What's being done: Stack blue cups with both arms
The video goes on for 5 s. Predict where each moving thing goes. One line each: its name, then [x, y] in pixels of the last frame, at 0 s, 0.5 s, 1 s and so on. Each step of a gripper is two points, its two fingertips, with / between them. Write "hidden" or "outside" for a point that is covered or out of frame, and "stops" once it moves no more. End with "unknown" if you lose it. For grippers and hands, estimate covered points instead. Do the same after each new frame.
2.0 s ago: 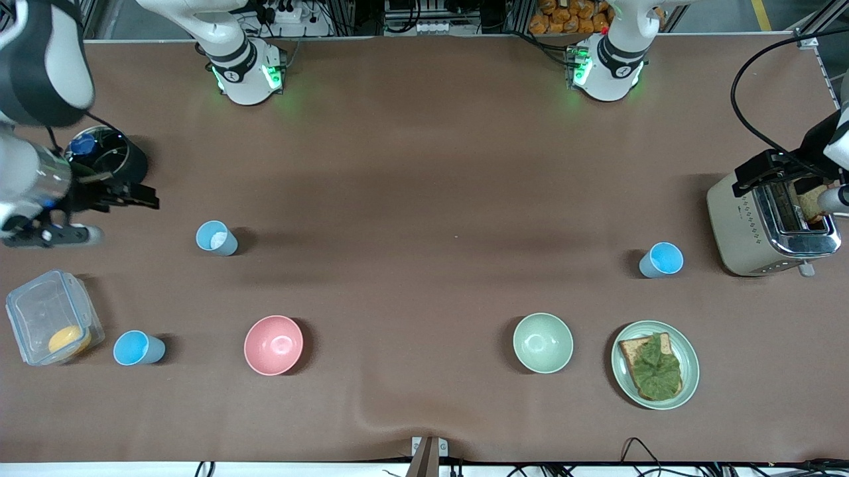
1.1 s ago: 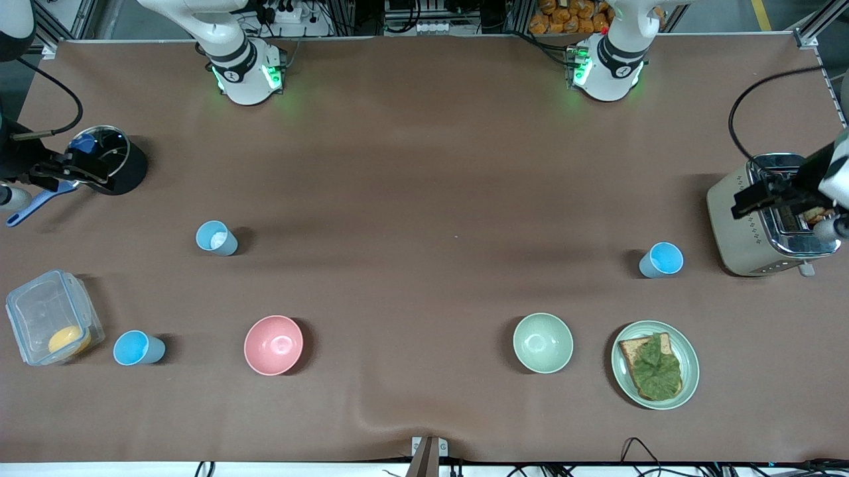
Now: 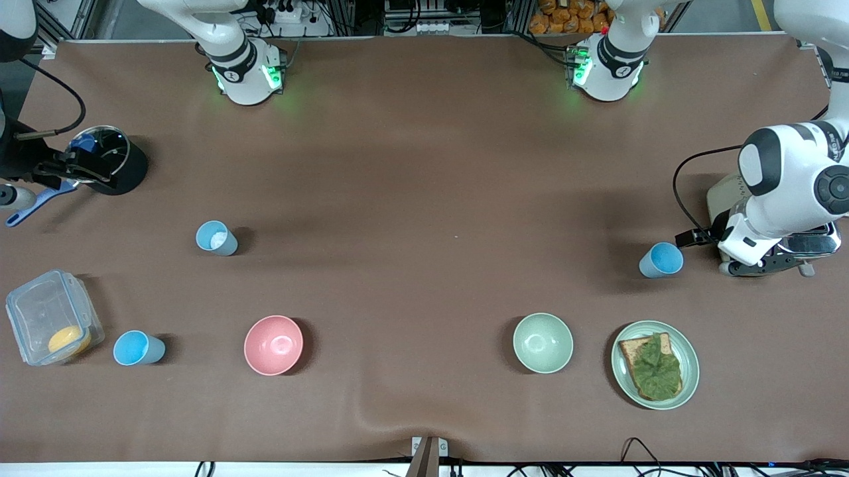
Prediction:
pale blue cup: [216, 238] [216, 238] [216, 238] [216, 238] [216, 238] [216, 238] [222, 234] [282, 230] [357, 226] [409, 225] [415, 228]
bright blue cup: [661, 260] [661, 260] [659, 261] [658, 262] [629, 254] [590, 247] [607, 256] [603, 261] [588, 264] [572, 264] [553, 257]
robot's left gripper: [680, 246]/[717, 240] [670, 254]/[704, 248] [665, 257]/[679, 255] [674, 265]/[676, 265] [650, 256]/[652, 256] [598, 243]/[599, 243] [620, 252]/[621, 252] [641, 258]/[642, 258] [609, 257]/[611, 257] [581, 261]/[582, 260] [563, 256]/[564, 256]
robot's right gripper: [63, 185]/[114, 184] [69, 190]/[120, 189] [127, 238]/[168, 238] [158, 239]/[194, 238] [167, 239]/[202, 238] [182, 236]/[208, 235] [207, 230]/[208, 230] [243, 233]/[244, 233] [359, 217]/[360, 217] [404, 219]/[405, 219] [412, 219]/[415, 221]

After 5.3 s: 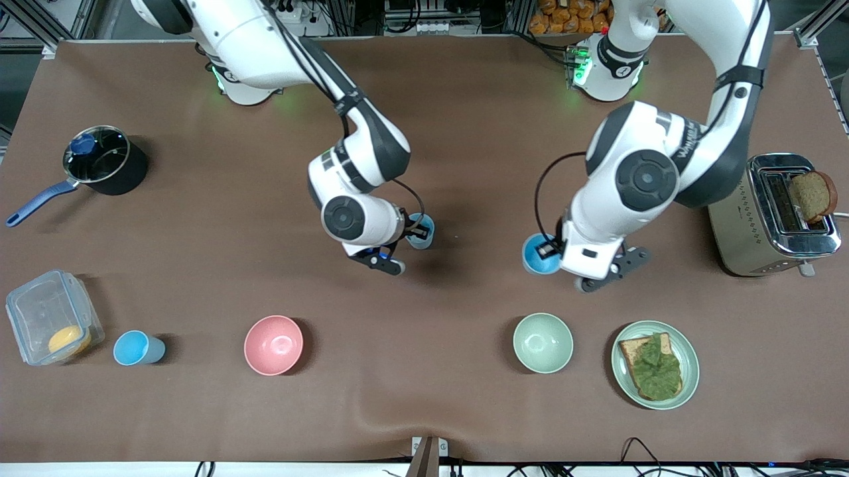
bright blue cup: [541, 253] [468, 240] [426, 231] [418, 227] stops
robot's left gripper: [554, 249]/[555, 249] [480, 234]/[481, 234] [433, 220]/[434, 219] [431, 218]/[432, 218] [425, 217]/[431, 213] [429, 245]/[460, 226] [482, 258]/[521, 238] [583, 257]/[626, 235] [657, 257]/[704, 238] [680, 238]/[728, 223] [720, 197]/[772, 188]
robot's right gripper: [403, 221]/[421, 227] [317, 234]/[354, 246] [227, 243]/[267, 251] [147, 228]/[189, 237] [71, 192]/[117, 199] stops

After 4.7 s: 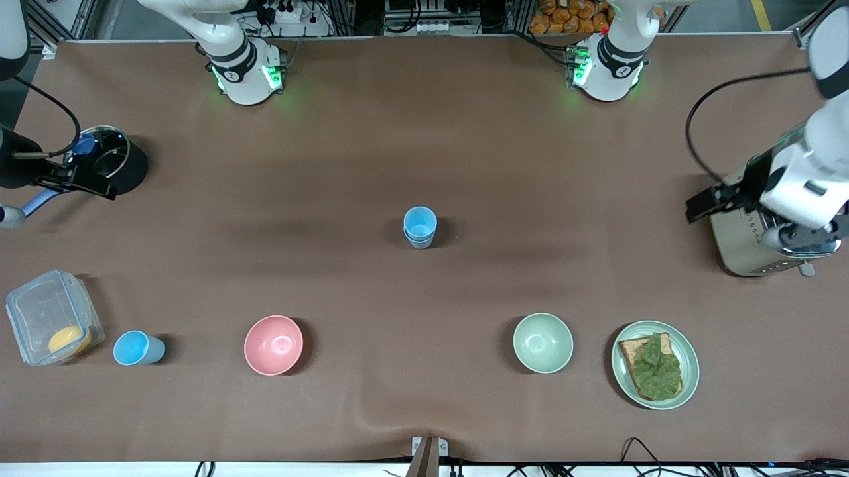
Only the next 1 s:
robot's left gripper: [691, 217]/[743, 208] [729, 188]/[782, 179] [731, 181]/[783, 171]

